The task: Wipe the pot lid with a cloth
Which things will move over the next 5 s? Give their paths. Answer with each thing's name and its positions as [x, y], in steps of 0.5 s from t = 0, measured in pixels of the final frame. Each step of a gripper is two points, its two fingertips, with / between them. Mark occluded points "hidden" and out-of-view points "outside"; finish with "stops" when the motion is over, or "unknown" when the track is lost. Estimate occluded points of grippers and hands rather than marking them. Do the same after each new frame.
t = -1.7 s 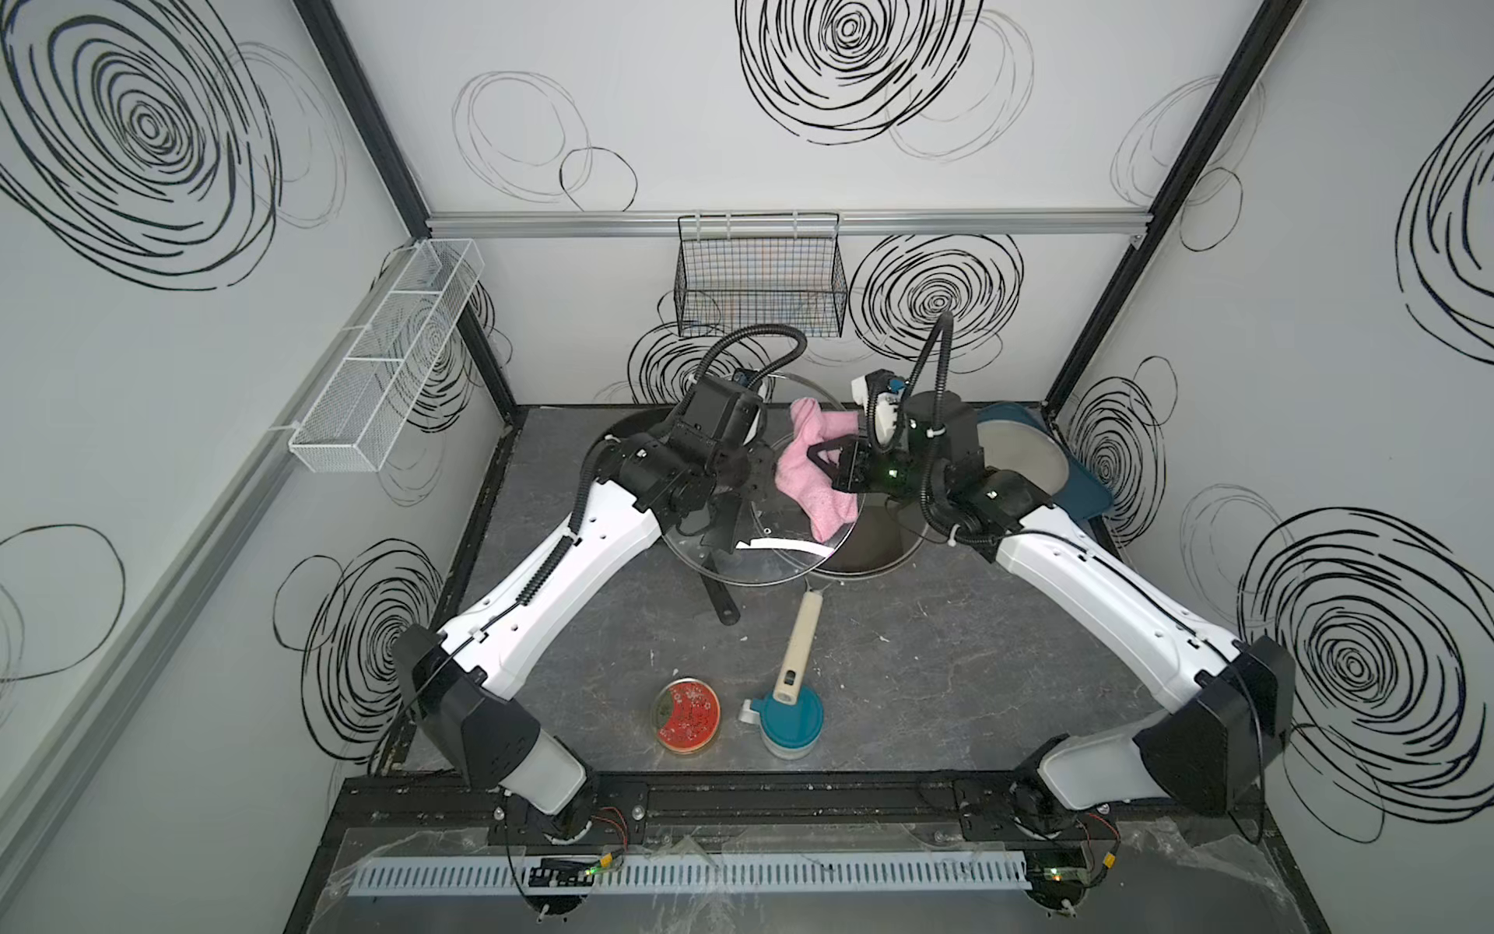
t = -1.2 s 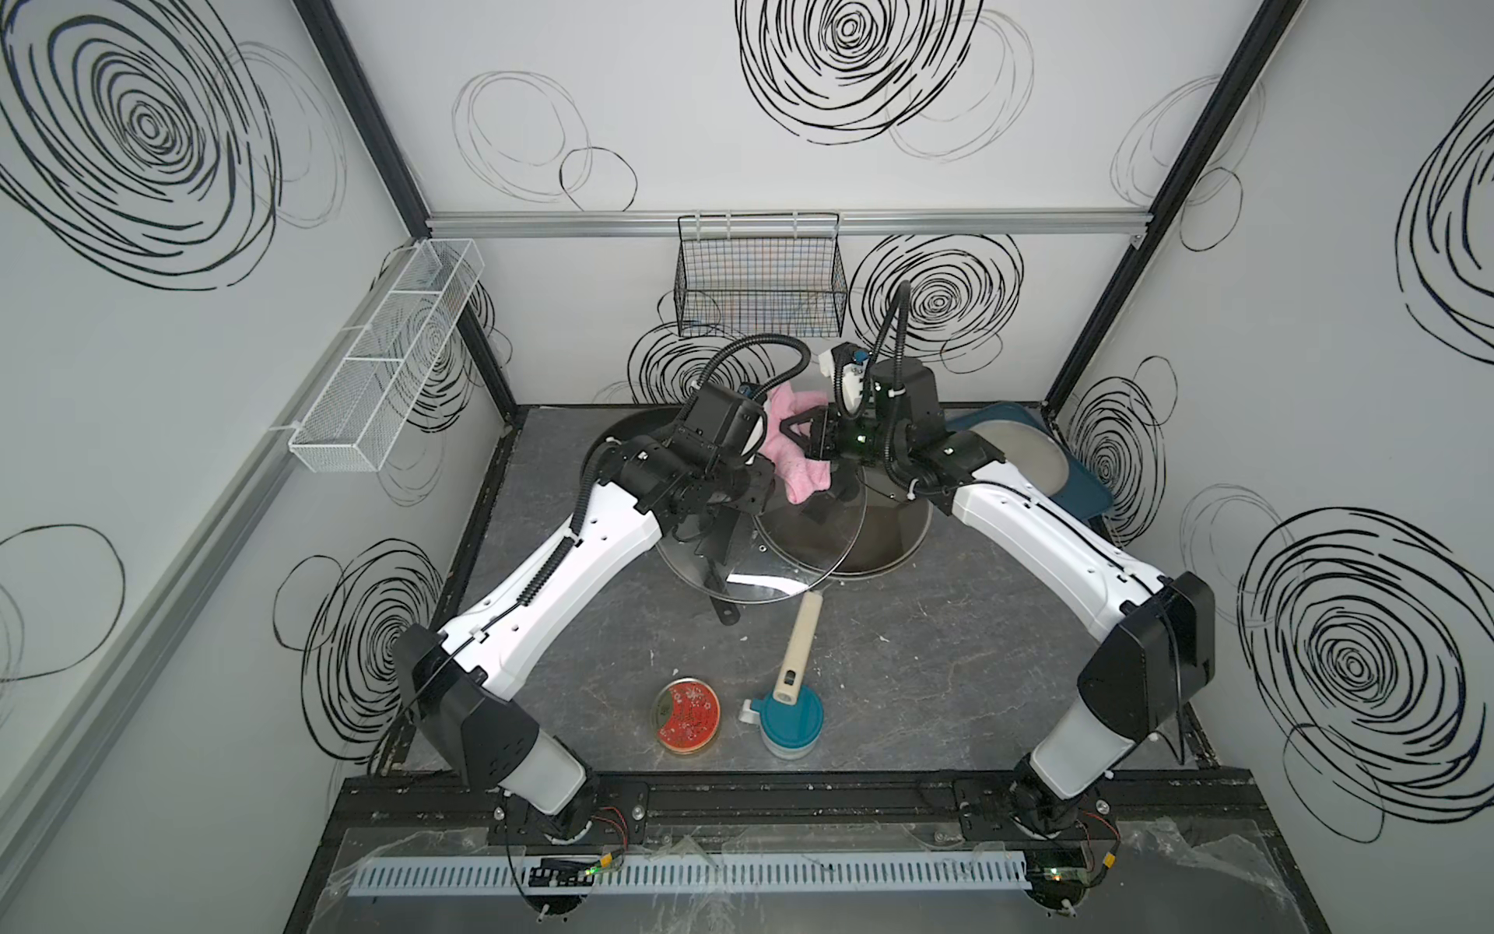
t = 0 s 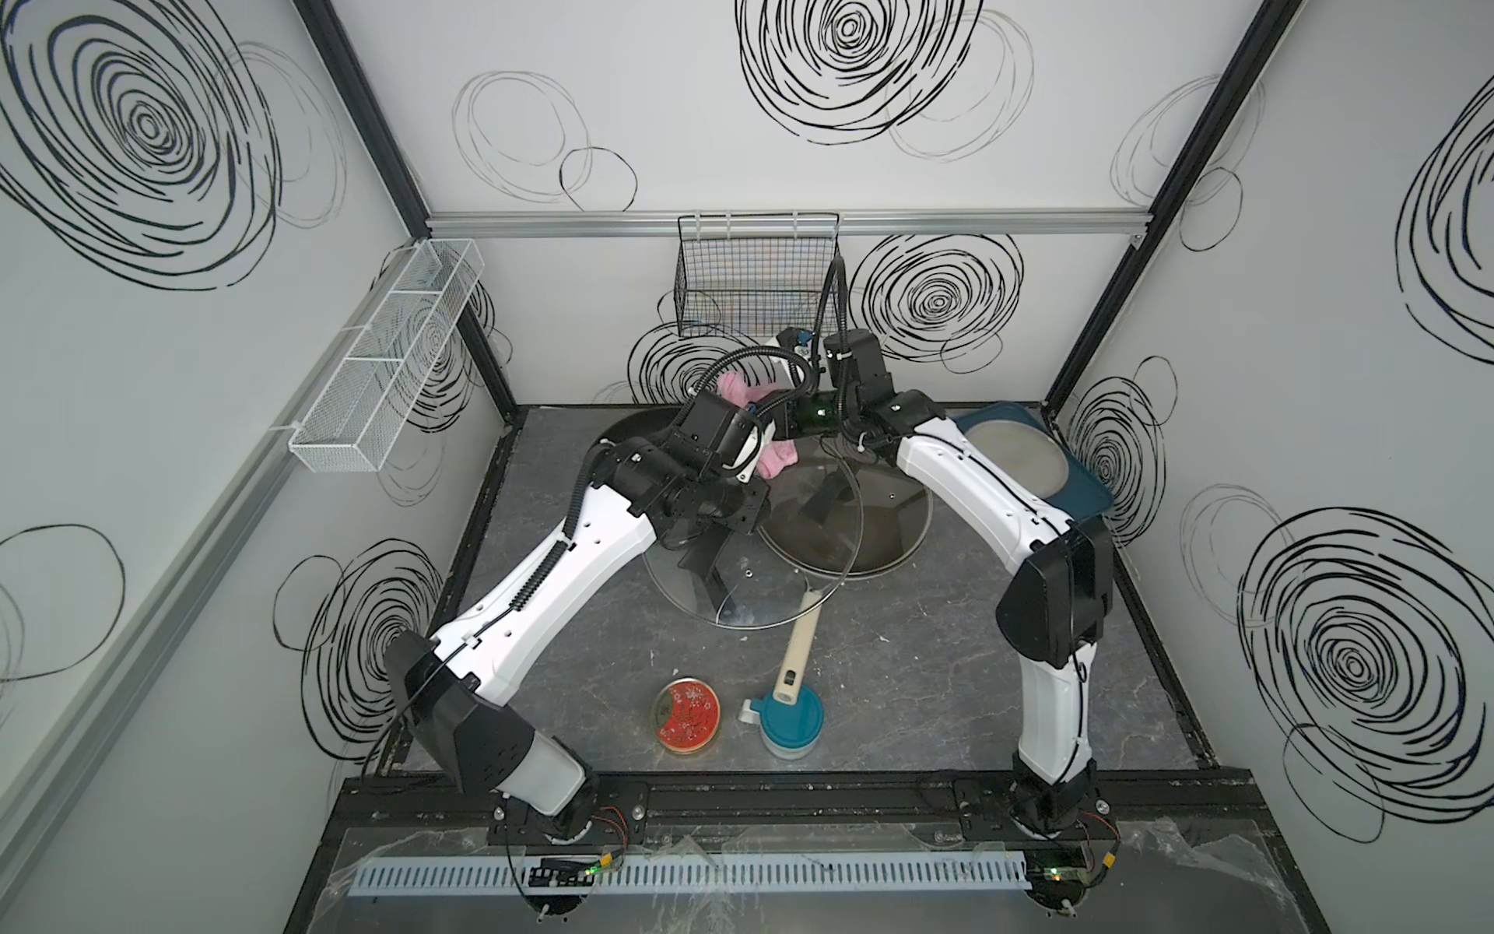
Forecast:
clear glass pot lid: [754, 523] [756, 525] [753, 513] [749, 494] [745, 480] [745, 477] [747, 478] [749, 493] [745, 498] [735, 488] [721, 475]
pink cloth: [756, 423] [777, 431] [801, 446] [804, 483] [792, 520] [787, 533] [817, 490] [802, 445] [797, 439] [818, 450] [851, 482]
left gripper: [745, 523]/[756, 507] [747, 525]/[758, 509] [744, 513]/[756, 497] [739, 494]/[753, 480] [736, 480]/[750, 466] [735, 477]/[749, 463] [731, 478]/[745, 464] [733, 493]/[747, 478] [731, 497]/[746, 481] [723, 485]/[738, 472] [708, 472]/[725, 462]
right gripper: [759, 413]/[761, 420] [773, 422]/[775, 429] [789, 428]/[791, 435] [789, 464]/[791, 471] [775, 502]/[778, 509] [773, 515]/[775, 522] [807, 469]/[809, 476] [790, 427]/[792, 434] [785, 418]/[787, 425] [810, 429]/[812, 436] [845, 461]/[848, 468]

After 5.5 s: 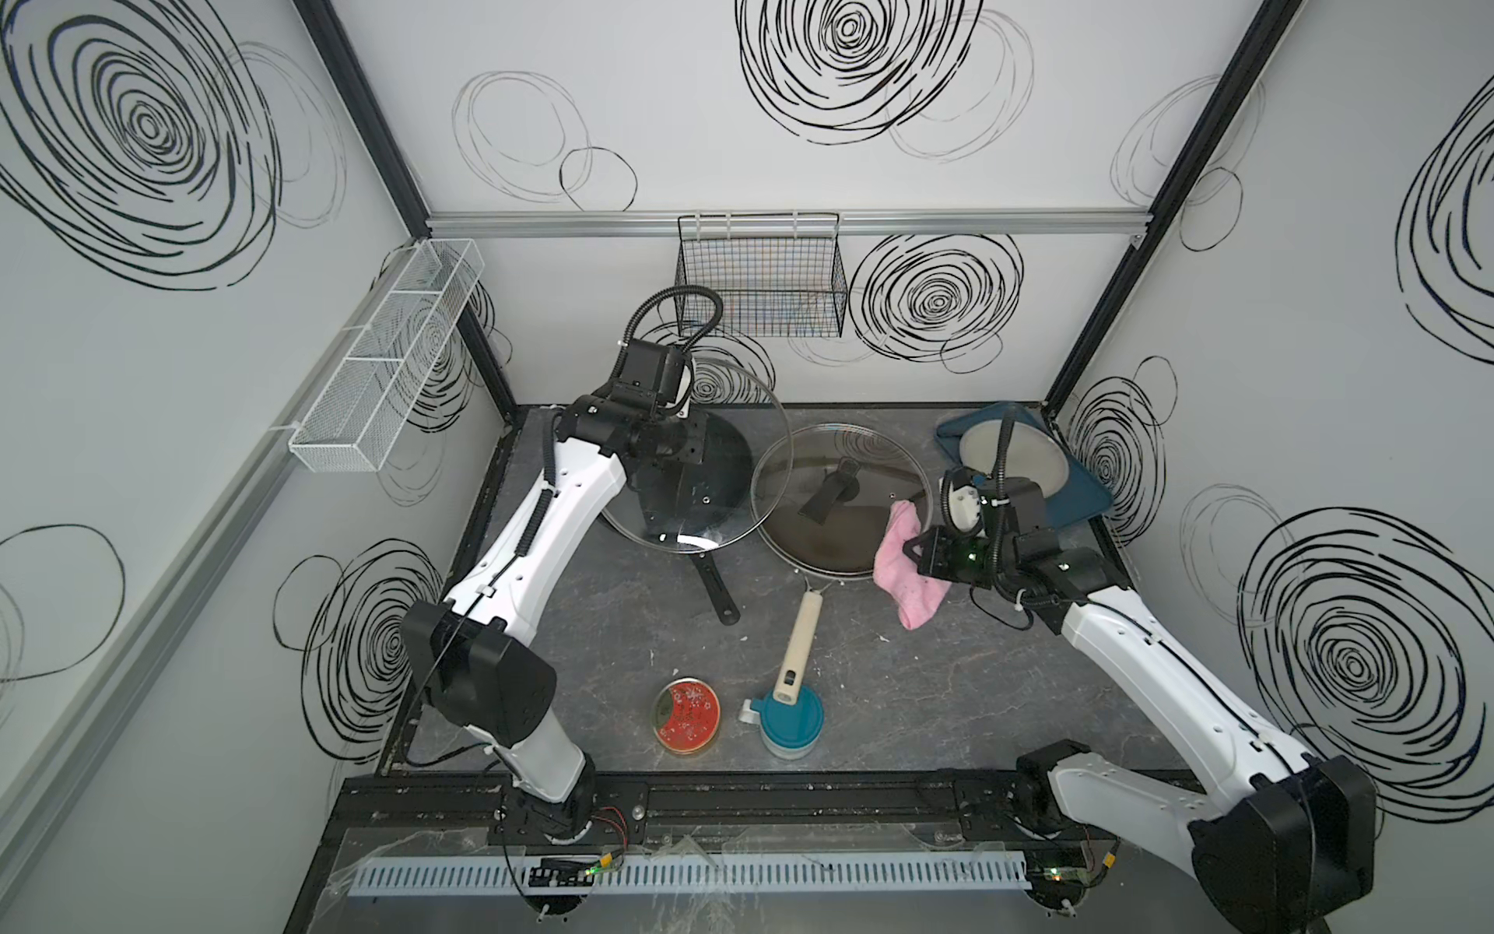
clear glass pot lid: [693, 455] [682, 452] [670, 454] [668, 461] stops
pink cloth: [910, 565] [923, 616] [930, 639] [926, 644] [924, 643] [923, 642] stops
right gripper: [903, 544]/[906, 551] [917, 592]/[918, 599] [921, 613]/[923, 620] [914, 613]/[917, 620] [912, 609]/[915, 618] stops

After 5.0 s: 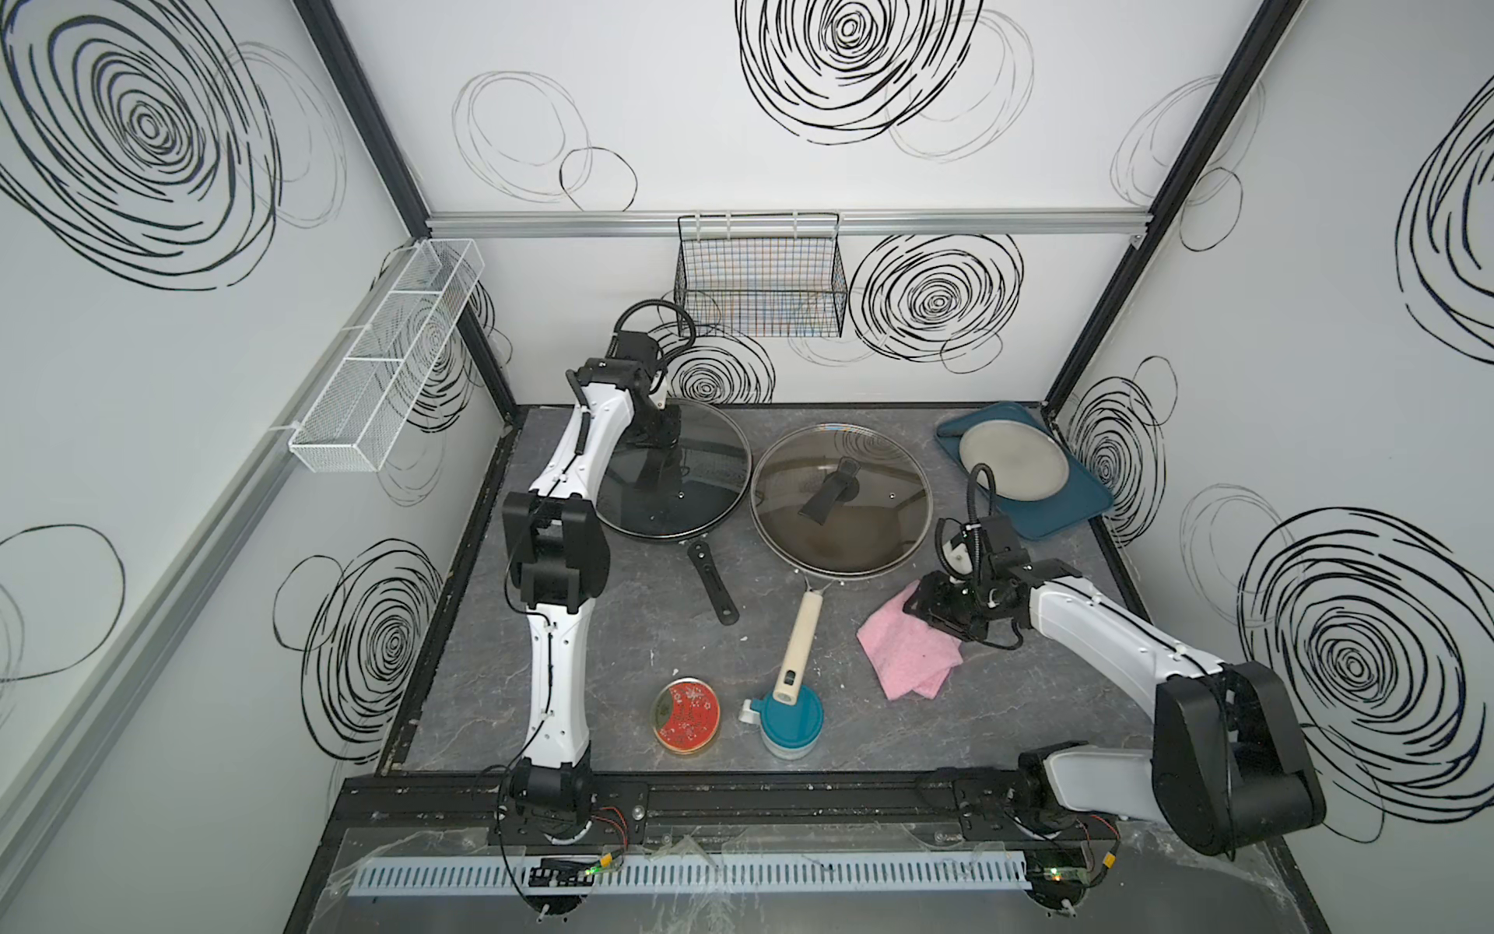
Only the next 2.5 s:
left gripper: [656, 451]/[675, 448] [651, 446]/[679, 444] [648, 441]/[678, 439] [603, 491]/[635, 479] [571, 528]/[608, 515] [567, 533]/[609, 529]
right gripper: [908, 600]/[910, 614] [908, 600]/[910, 614] [925, 560]/[930, 577] [979, 545]/[1004, 554] [999, 542]/[1038, 545] [979, 535]/[1020, 538]

